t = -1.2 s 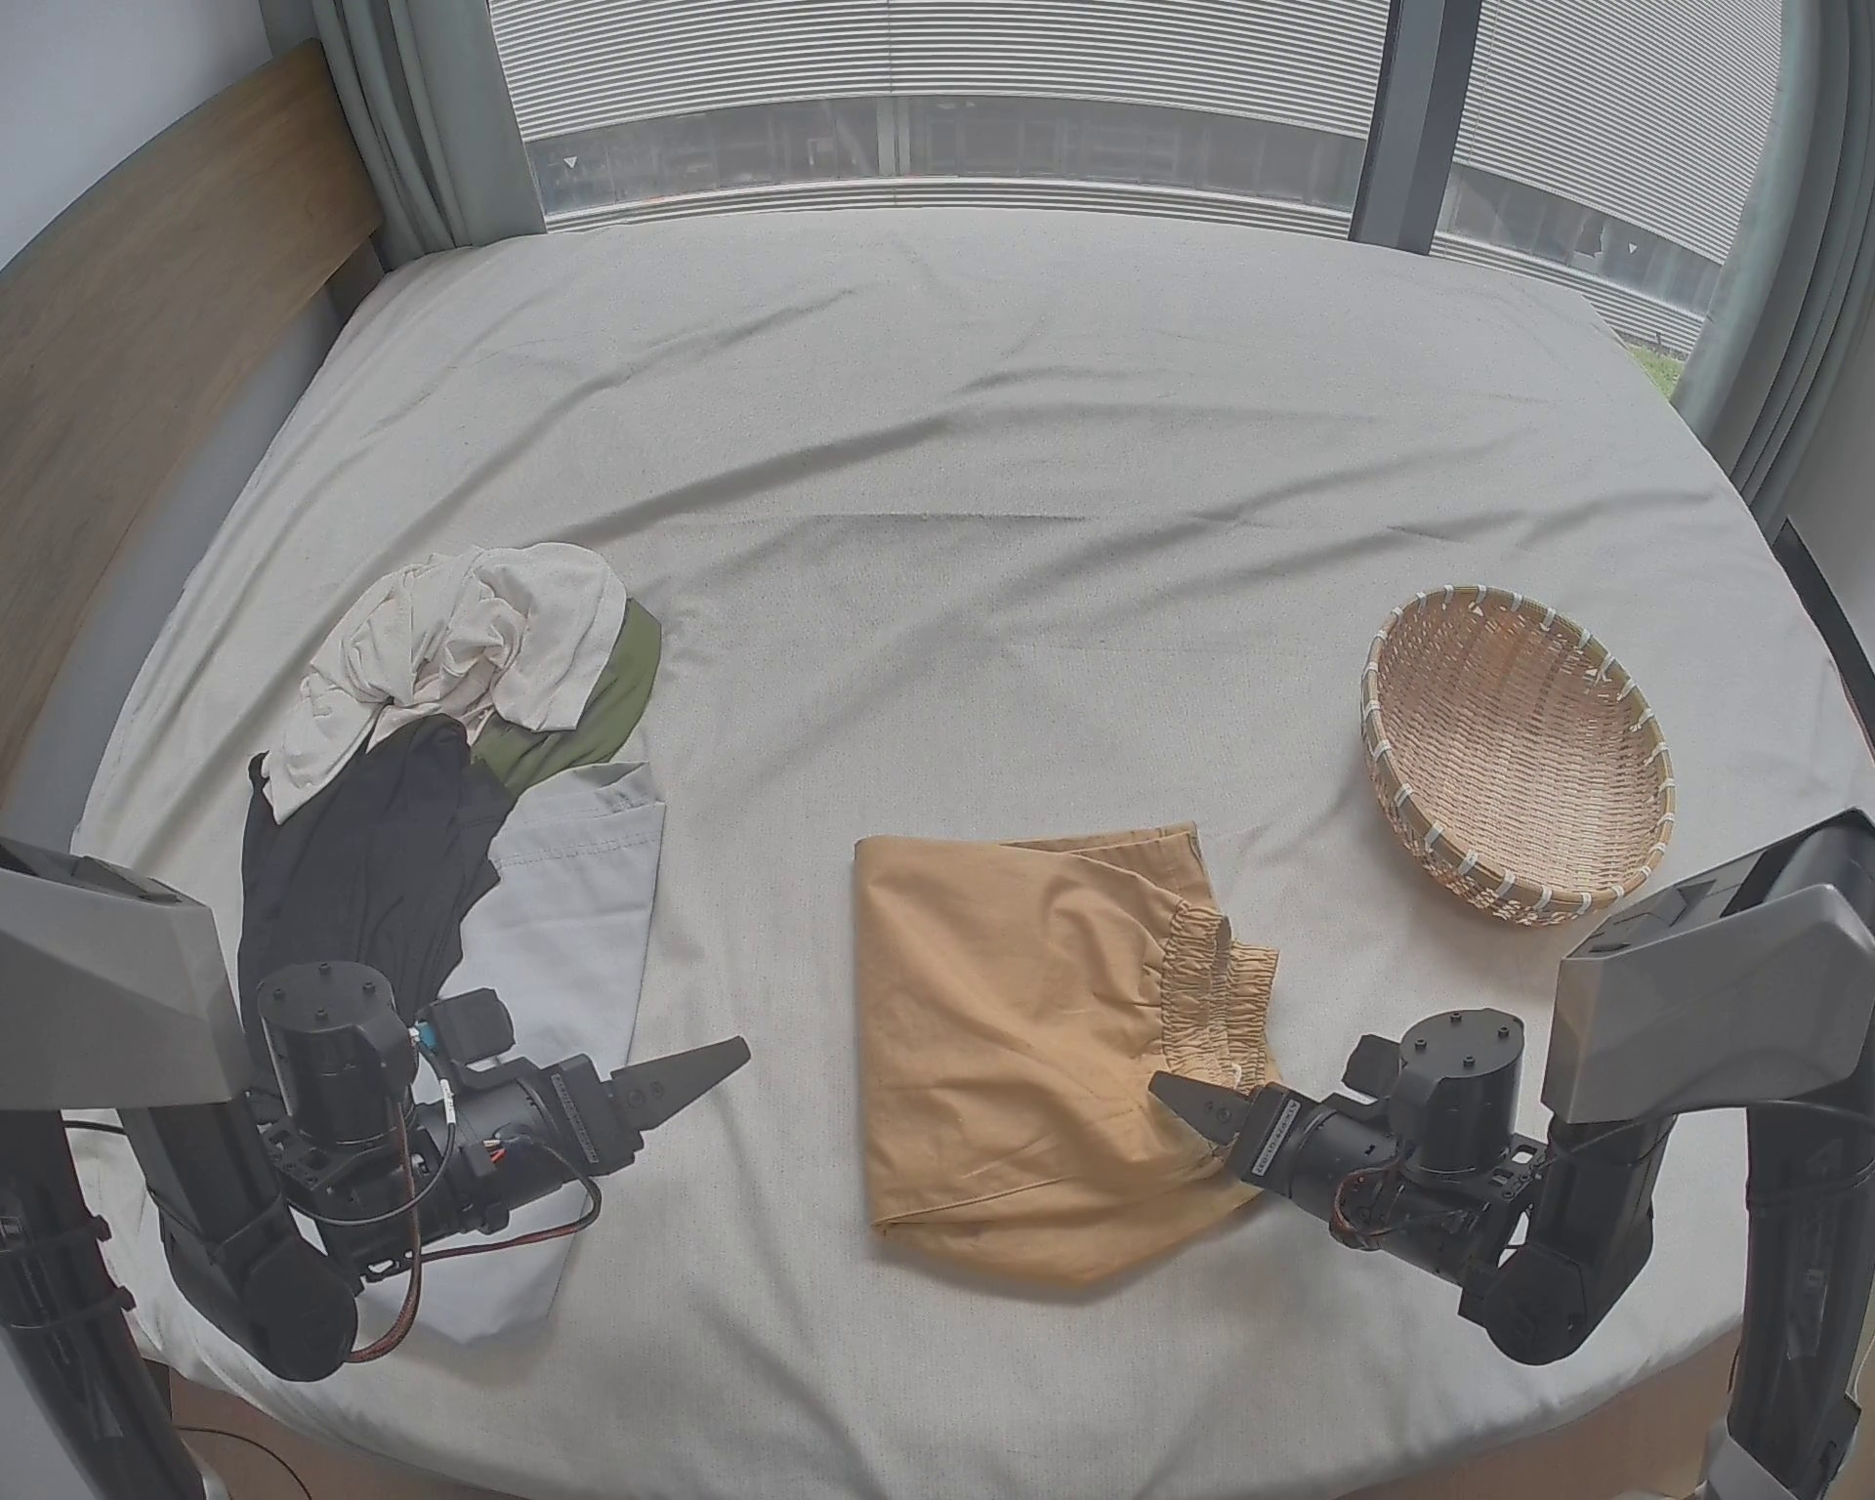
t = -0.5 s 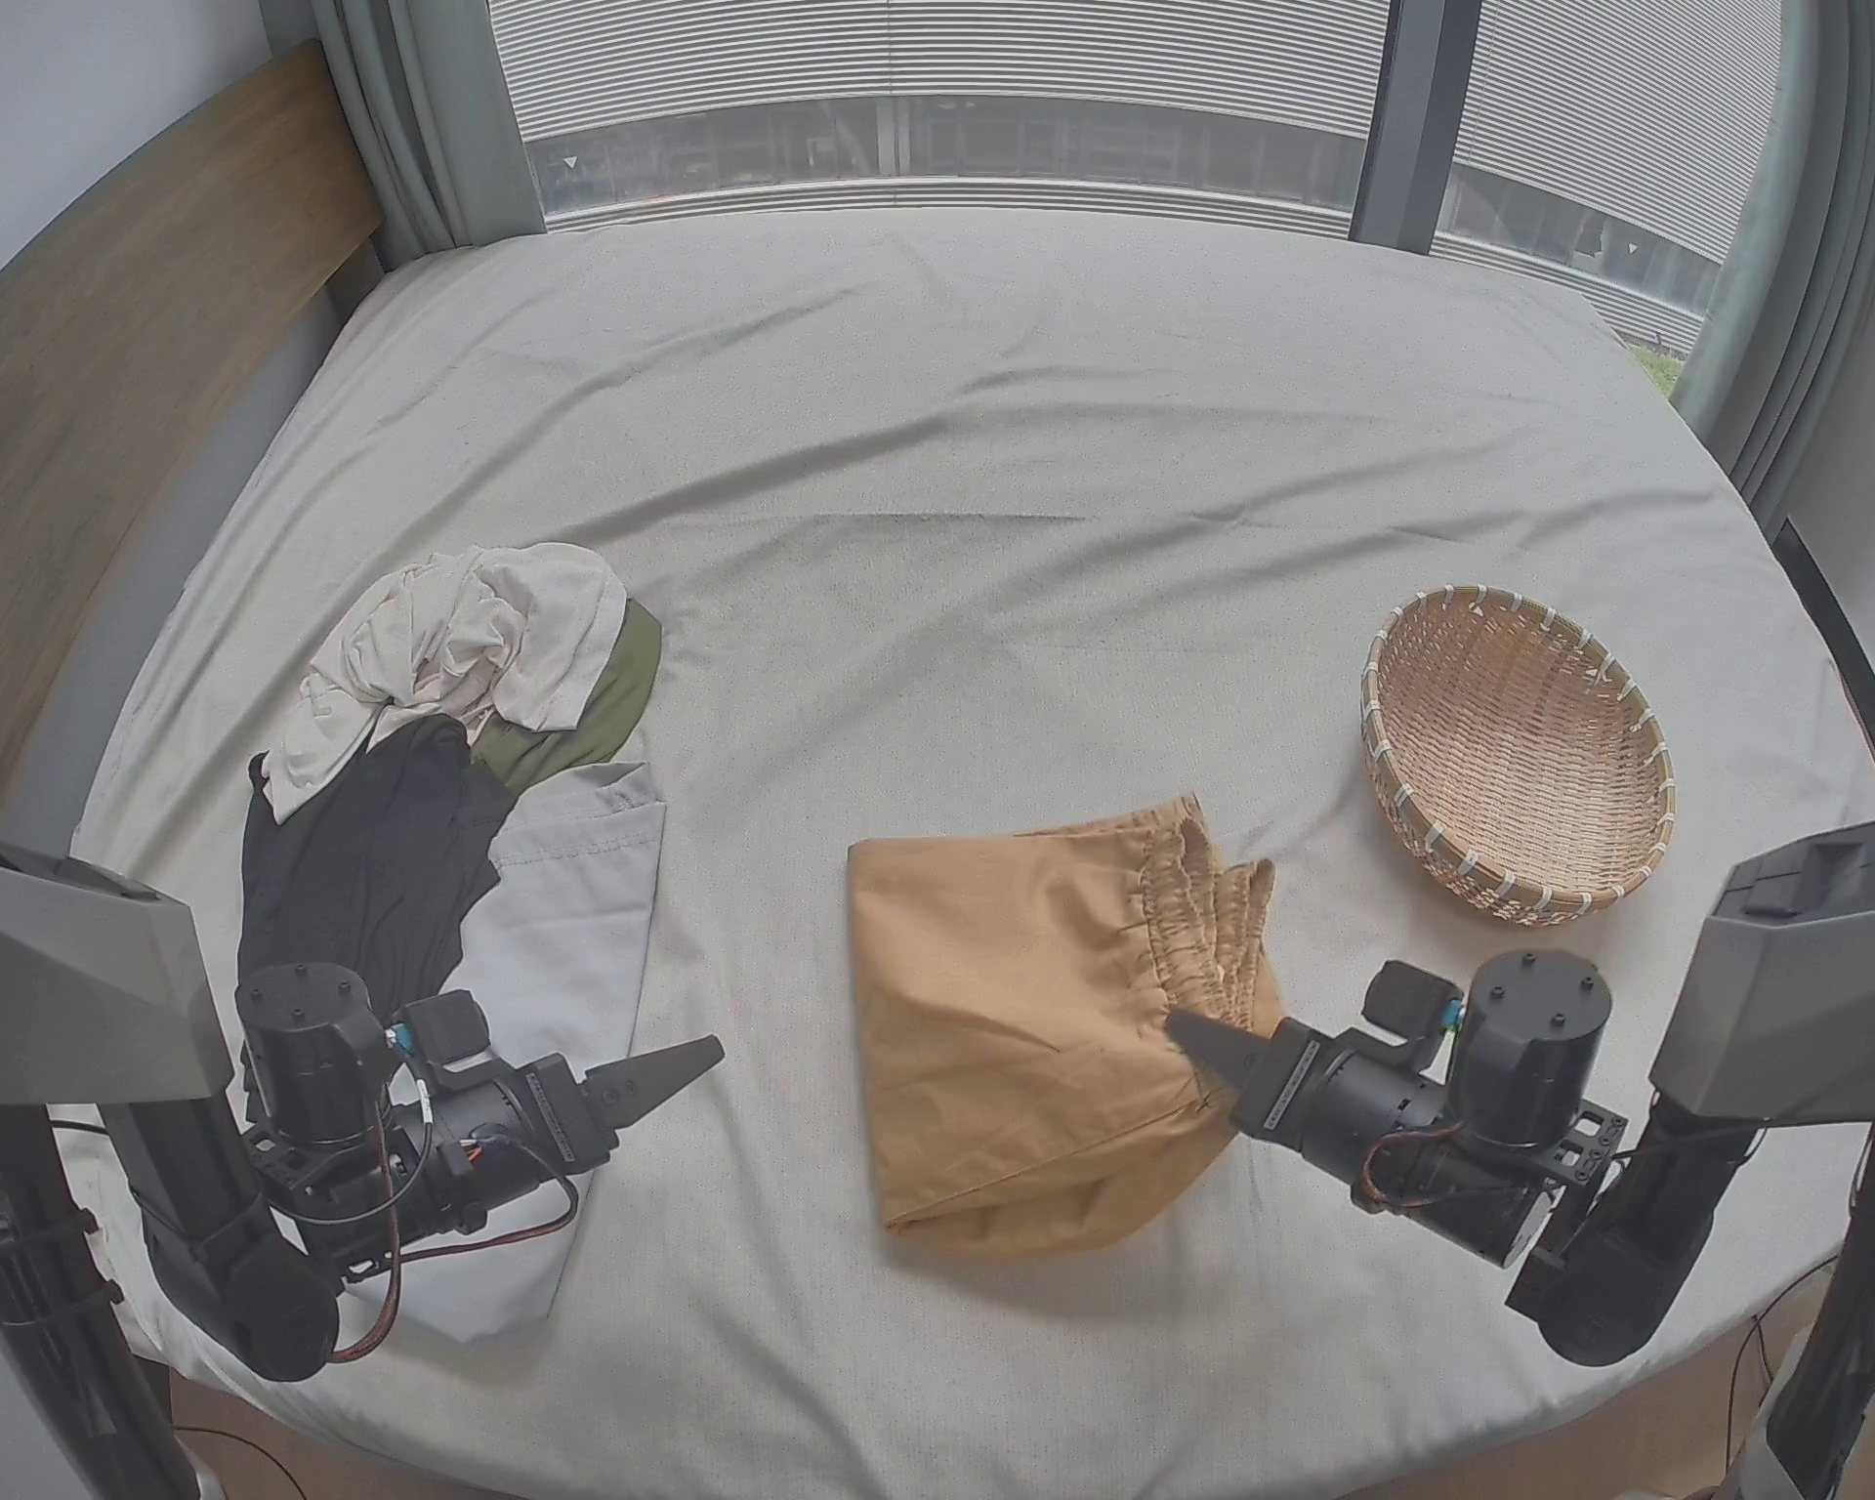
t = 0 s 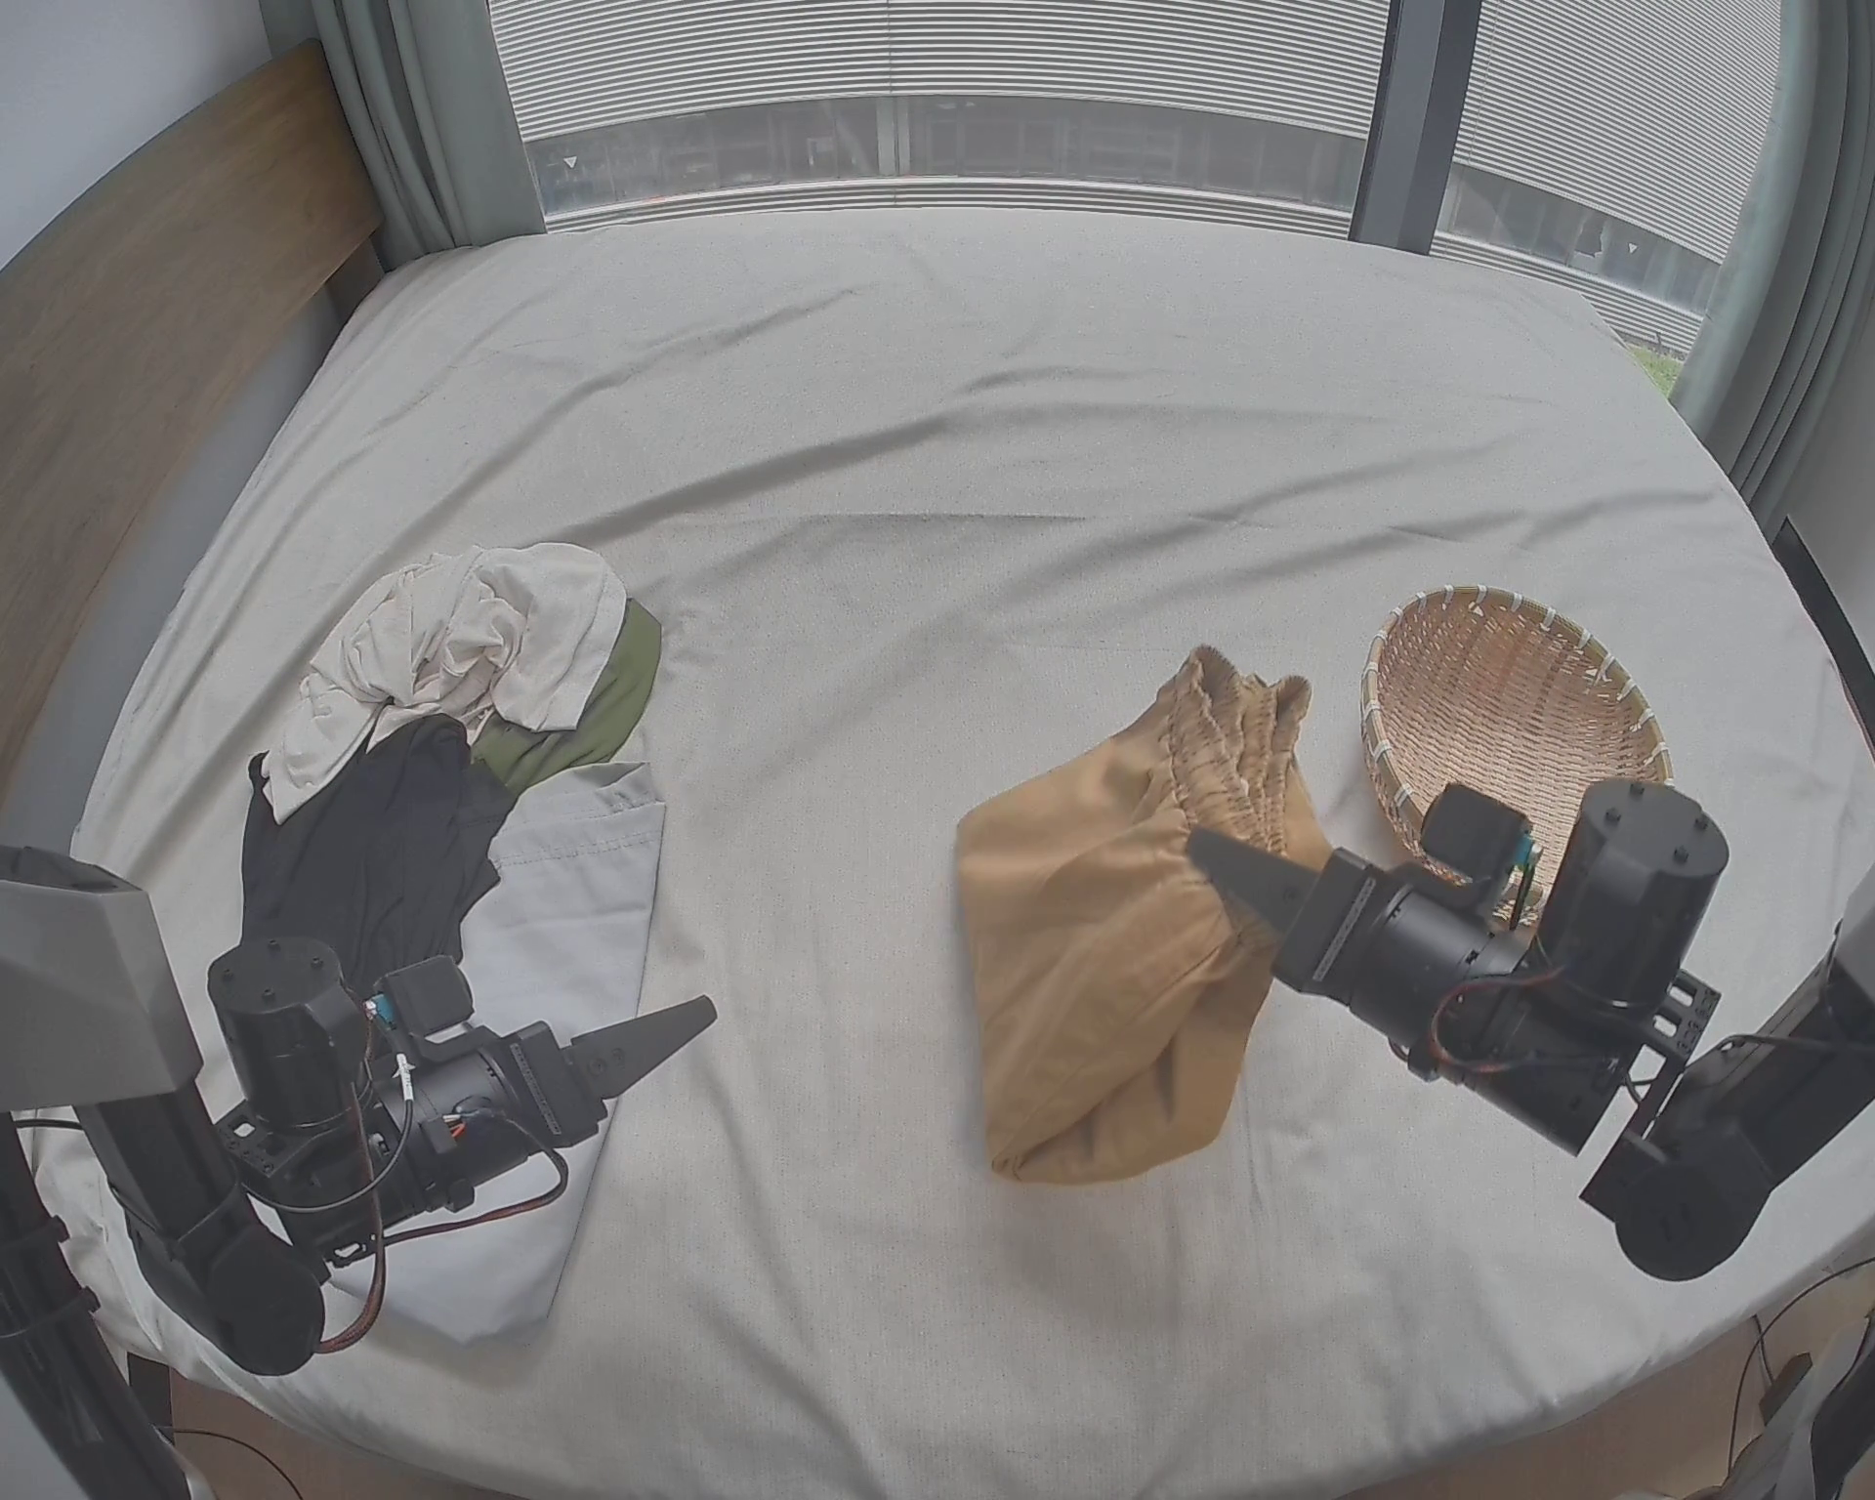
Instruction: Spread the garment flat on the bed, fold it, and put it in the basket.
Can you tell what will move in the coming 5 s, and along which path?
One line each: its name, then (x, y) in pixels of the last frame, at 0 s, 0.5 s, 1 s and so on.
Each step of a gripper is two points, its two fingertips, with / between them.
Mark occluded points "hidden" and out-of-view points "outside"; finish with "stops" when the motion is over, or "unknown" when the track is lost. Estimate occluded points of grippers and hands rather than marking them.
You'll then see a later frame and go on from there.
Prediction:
tan folded shorts: (1128, 923) (1169, 797) (1260, 693) (1353, 613) (1454, 631) (1471, 683) (1479, 742) (1494, 762) stops
robot's left gripper: (620, 1035)/(706, 1008) (595, 1003)/(707, 1046) (595, 1002)/(707, 1082) (586, 1017)/(699, 1102) (588, 1025)/(700, 1109) (586, 1034)/(698, 1119) (586, 1030)/(698, 1116) (581, 1045)/(691, 1139) (484, 964)/(573, 1052) (410, 1098)/(475, 1207) (255, 1239)/(345, 1340)
robot's right gripper: (1204, 807)/(1228, 817) (1234, 660)/(1259, 673) (1303, 556)/(1327, 572) (1453, 470)/(1476, 490) (1565, 511)/(1587, 530) (1538, 583)/(1605, 636) (1541, 658)/(1632, 721) (1400, 841)/(1511, 849) (1574, 1034)/(1650, 969) (1763, 1126)/(1830, 1072) (1779, 1231)/(1870, 1177)

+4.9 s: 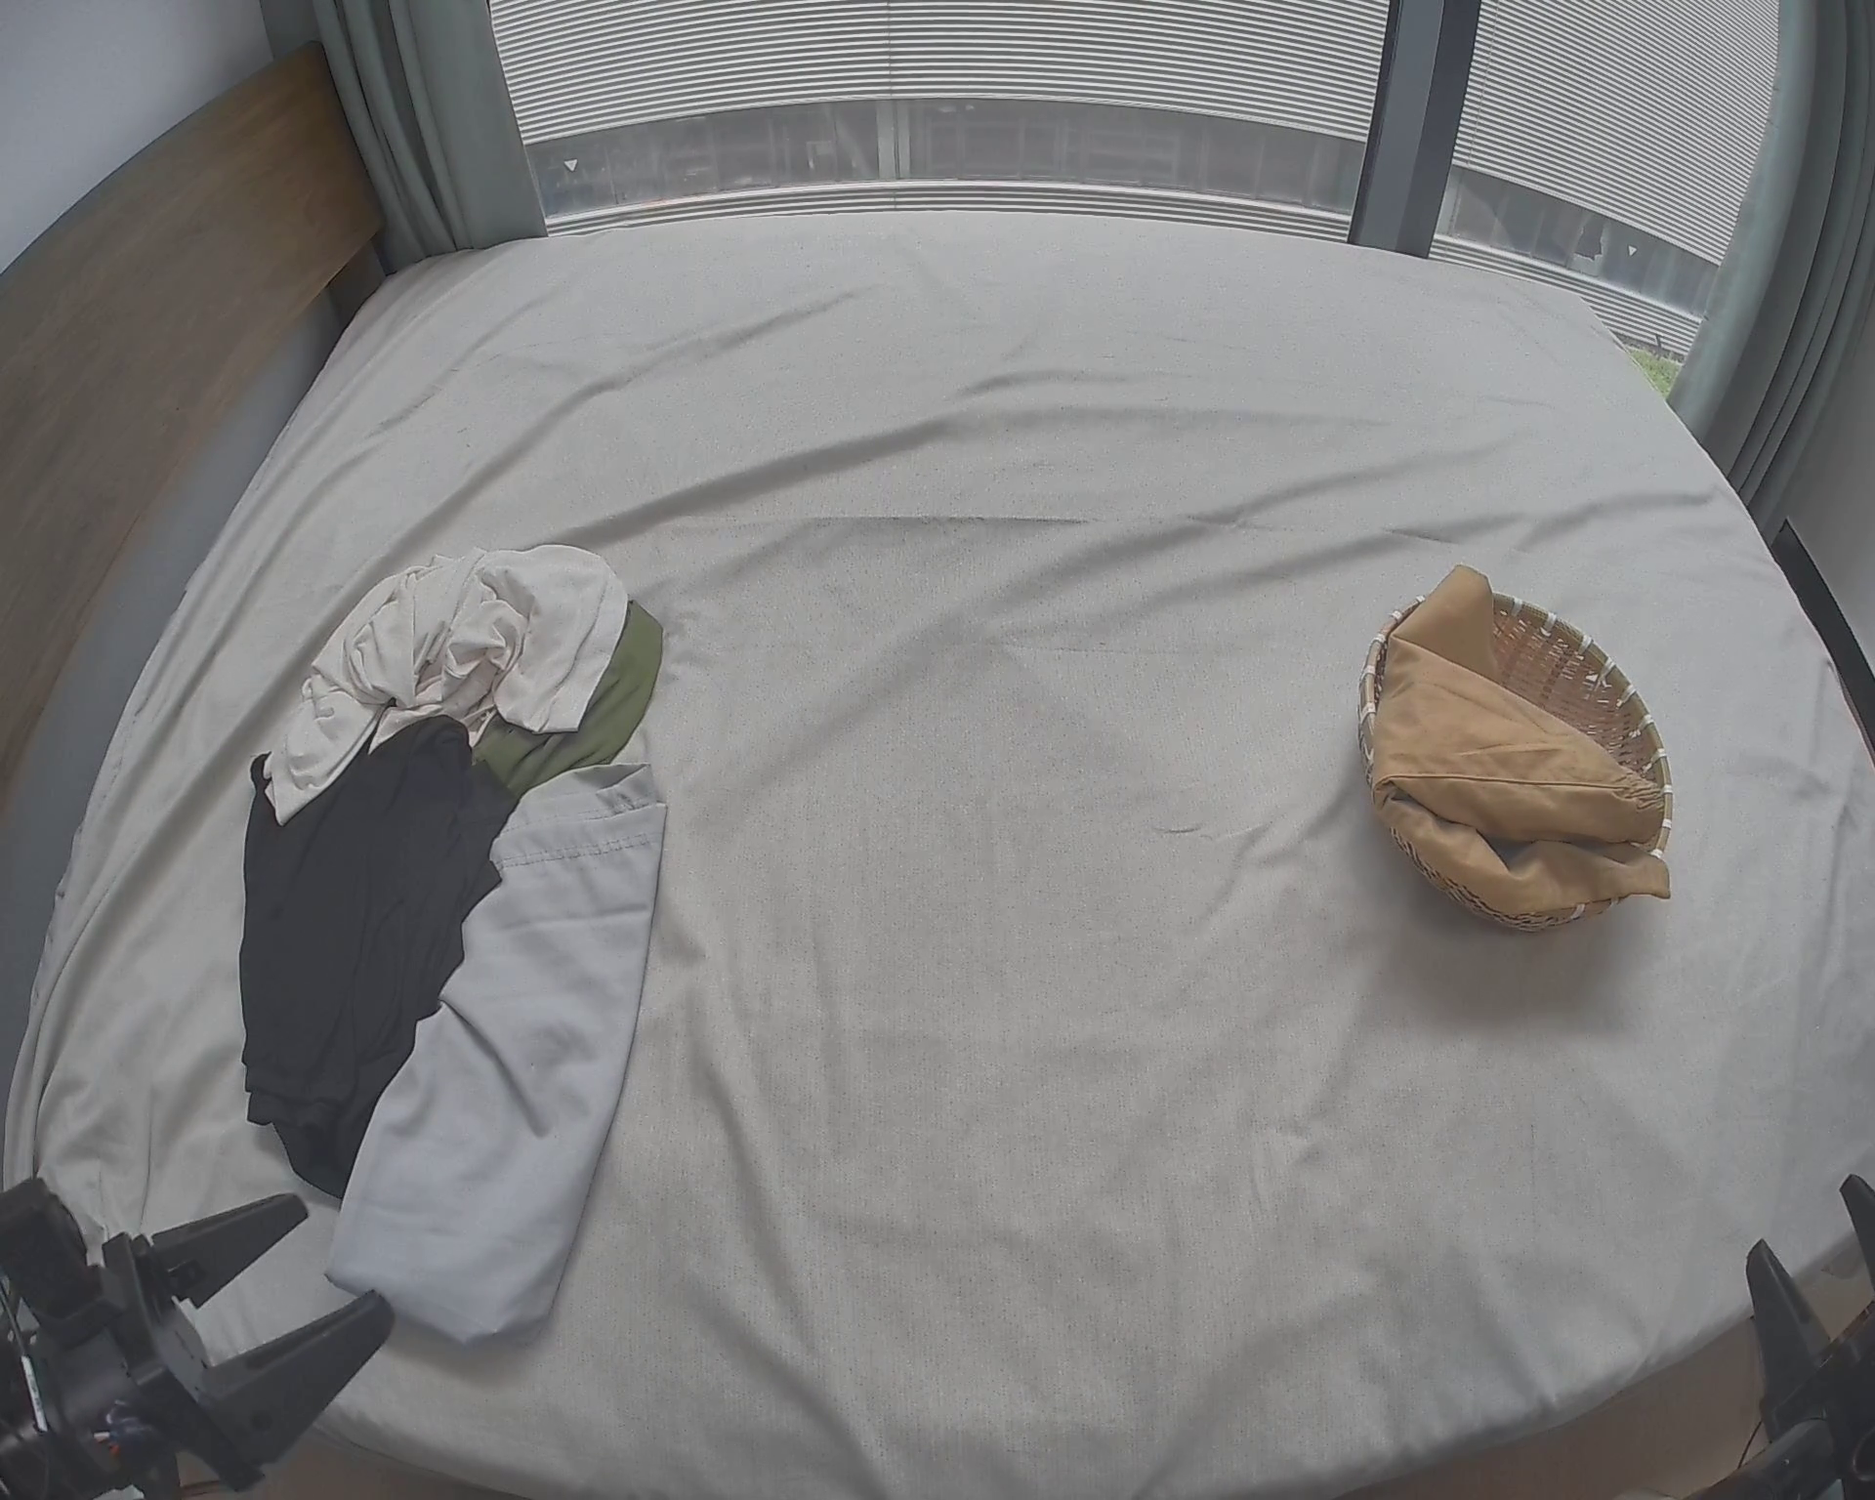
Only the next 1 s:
robot's left gripper: (284, 1211)/(368, 1312) (106, 1255)/(236, 1335) (83, 1254)/(217, 1332)

